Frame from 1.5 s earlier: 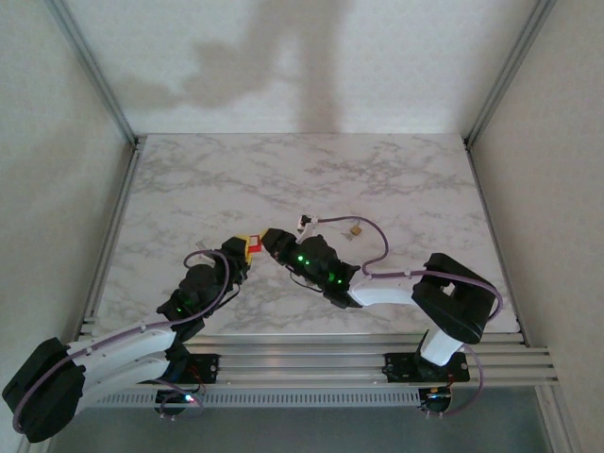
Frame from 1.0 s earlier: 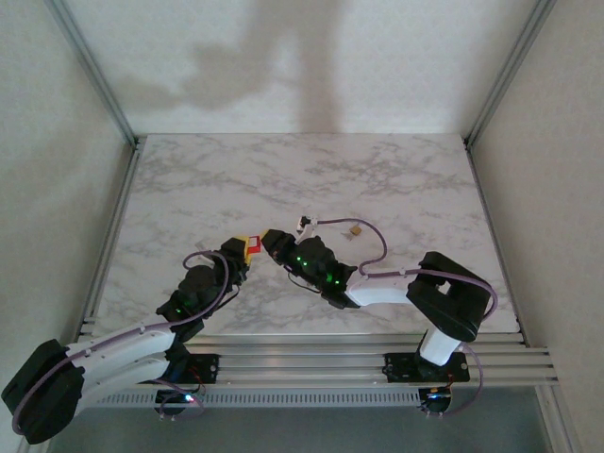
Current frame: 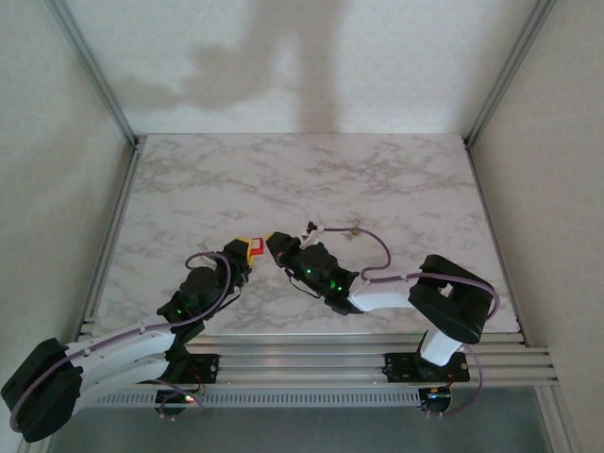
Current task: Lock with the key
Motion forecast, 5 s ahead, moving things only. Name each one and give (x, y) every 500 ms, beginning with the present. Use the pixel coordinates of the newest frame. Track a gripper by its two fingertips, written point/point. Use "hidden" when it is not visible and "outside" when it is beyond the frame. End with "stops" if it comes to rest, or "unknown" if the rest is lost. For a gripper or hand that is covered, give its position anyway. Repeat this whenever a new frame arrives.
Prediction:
red padlock: (253, 246) (255, 247) (258, 248) (261, 248) (255, 246) (249, 244) (251, 248) (250, 250) (246, 250) (242, 250) (239, 250)
brass key: (266, 244) (270, 245) (274, 246) (277, 247) (292, 244) (306, 240) (312, 240) (317, 246) (321, 255) (326, 265) (327, 270)
robot's left gripper: (250, 244)/(249, 239) (254, 243)/(253, 239) (255, 244)/(254, 239) (257, 245)/(256, 240) (259, 245)/(258, 241) (246, 240)/(245, 236) (246, 247)/(247, 242) (241, 239)/(244, 235) (237, 240)/(242, 237) stops
robot's right gripper: (267, 236)/(268, 236) (273, 236)/(273, 237) (277, 237)/(277, 238) (282, 238)/(282, 239) (284, 239)/(284, 240) (312, 233)/(312, 233) (316, 225)/(317, 225) (321, 243)/(322, 243) (326, 251)/(327, 251) (328, 255)/(328, 255) (326, 258)/(327, 258)

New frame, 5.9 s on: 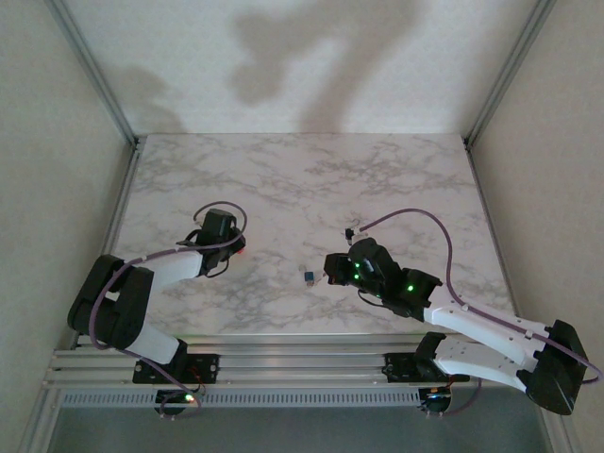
brass key: (327, 274) (319, 273) (302, 270) (285, 268) (266, 255) (259, 241) (256, 243) (253, 247) (251, 251) stops
robot's left gripper: (229, 242)/(237, 237) (224, 247)/(234, 240) (220, 246)/(233, 237) (204, 230)/(227, 211) (170, 230)/(195, 207) (151, 236)/(180, 212) (147, 237)/(175, 212) stops
robot's right gripper: (326, 260)/(327, 260) (327, 261)/(328, 261) (322, 268)/(323, 268) (291, 260)/(292, 260) (262, 250)/(263, 250) (255, 230)/(255, 230) (252, 237)/(252, 236) (247, 240)/(248, 240) (247, 246)/(248, 246) (246, 247)/(249, 245) (246, 247)/(260, 239)

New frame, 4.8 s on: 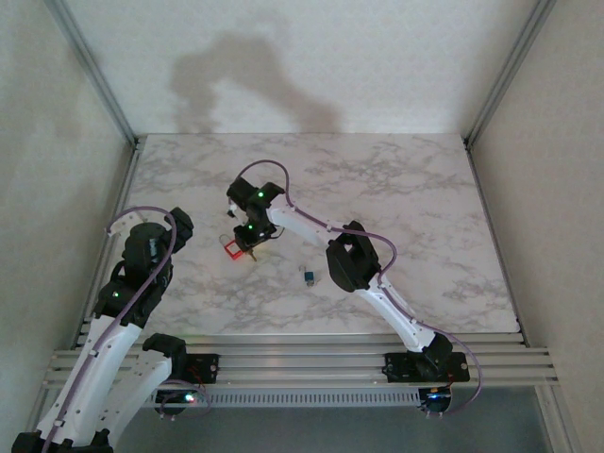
robot's left gripper: (146, 237)/(174, 213) (150, 237)/(178, 214) (155, 236)/(183, 214) stops
robot's right gripper: (246, 248)/(253, 244) (248, 234)/(271, 221) (287, 249)/(320, 238) (304, 276)/(328, 269) (302, 278)/(322, 274) (302, 280)/(319, 277) (302, 280)/(316, 277) (302, 279)/(313, 277) stops

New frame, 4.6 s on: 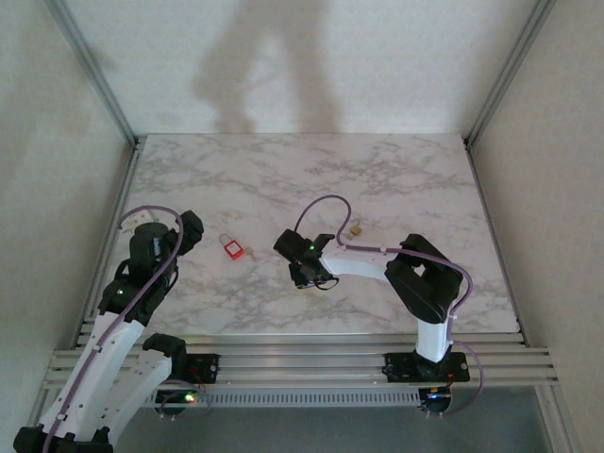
blue padlock with keys: (309, 277) (309, 277) hidden hidden hidden (293, 279) (293, 279) (292, 280) stops
robot's left gripper: (159, 237)/(188, 216) (159, 237)/(188, 216) (164, 237)/(192, 217) (198, 247)/(219, 227) (243, 263)/(262, 245) (267, 269)/(281, 256) (281, 270)/(287, 265) (286, 267)/(288, 266) stops
robot's right gripper: (303, 280)/(312, 278) (304, 280)/(311, 278) (300, 283)/(307, 281) (295, 286)/(302, 283) (293, 285)/(300, 283) (294, 283)/(300, 281) (294, 283)/(300, 281) (293, 285)/(299, 282) (293, 285)/(299, 283) (291, 285)/(302, 281) (289, 287)/(300, 283)

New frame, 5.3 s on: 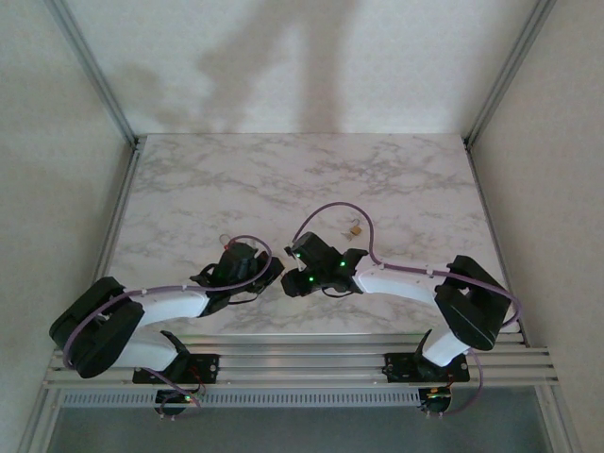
blue padlock with keys: (287, 282) (288, 282) (288, 283) (286, 285) (283, 288) (284, 287) (283, 290) (281, 292) stops
robot's left gripper: (283, 266)/(283, 266) (283, 264)/(283, 264) (281, 265)/(281, 265) (282, 267)/(282, 267) (275, 268)/(275, 268) (266, 265)/(271, 259) (267, 272)/(270, 269) (268, 276)/(272, 272) stops
robot's right gripper: (286, 286)/(296, 282) (288, 286)/(294, 284) (288, 286)/(291, 285) (290, 290)/(291, 289) (286, 294)/(287, 293) (291, 292)/(291, 292) (287, 295)/(288, 295) (285, 296)/(286, 295) stops

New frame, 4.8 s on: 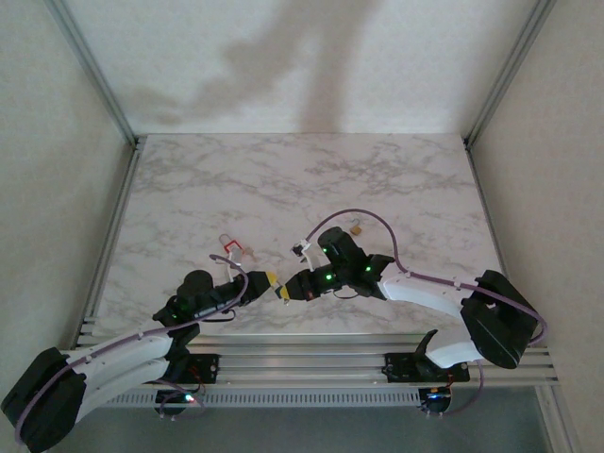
blue padlock with keys: (277, 291) (277, 290) (276, 290) (274, 288) (273, 286) (272, 284) (271, 285) stops
robot's left gripper: (272, 279)/(275, 277) (273, 280)/(275, 278) (273, 278)/(274, 278) (274, 277)/(274, 277) (270, 274)/(270, 274) (267, 271)/(267, 271) stops
robot's right gripper: (283, 294)/(283, 294) (282, 294)/(282, 294) (281, 293)/(281, 293) (282, 292)/(282, 292) (278, 288)/(279, 288) (276, 286)/(277, 286) (276, 286)/(276, 286) (275, 285)/(275, 285) stops

